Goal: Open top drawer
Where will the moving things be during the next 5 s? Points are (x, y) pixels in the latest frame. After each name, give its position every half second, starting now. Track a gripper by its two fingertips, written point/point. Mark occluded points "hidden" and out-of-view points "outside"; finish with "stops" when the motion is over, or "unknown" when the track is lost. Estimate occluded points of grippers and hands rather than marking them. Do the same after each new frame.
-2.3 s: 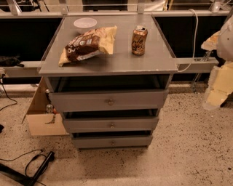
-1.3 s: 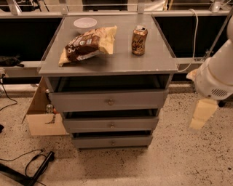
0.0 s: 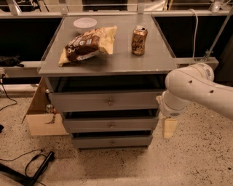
robot gripper with yellow fingers: (167, 139)/(157, 98) (165, 137)/(154, 96) (158, 129)/(149, 90) (149, 121)/(142, 83) (144, 120)/(139, 83) (141, 120)/(138, 86) (140, 115)/(138, 95) (141, 108)/(140, 102) (143, 106)/(142, 102) (143, 105)/(143, 101) (143, 104)/(143, 100)

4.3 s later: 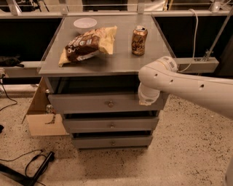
grey top drawer: (109, 94) (109, 94) (109, 95) (109, 95) (109, 95) (109, 96) (109, 97) (109, 98) stops
robot gripper with yellow fingers: (143, 105)/(142, 101) (143, 104)/(143, 100) (144, 103)/(143, 99) (144, 101)/(143, 98) (144, 100)/(143, 97) (144, 101)/(144, 97) (145, 103)/(144, 99) (147, 105)/(146, 101) (147, 106)/(147, 102) stops

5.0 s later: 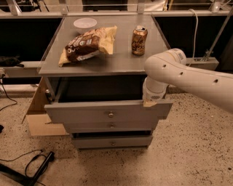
grey top drawer: (109, 100) (109, 100) (109, 100) (109, 100) (109, 100) (109, 103) (109, 105) (109, 108) (109, 110) (109, 111) (109, 112)
robot gripper with yellow fingers: (148, 107)/(147, 102) (149, 118)/(145, 92) (149, 124)/(144, 88) (149, 127)/(144, 91) (149, 131)/(145, 100) (149, 122)/(147, 108) (149, 118)/(148, 113) (150, 124)/(149, 116) (151, 127)/(150, 119) (167, 149)/(164, 140) (183, 171)/(178, 161)

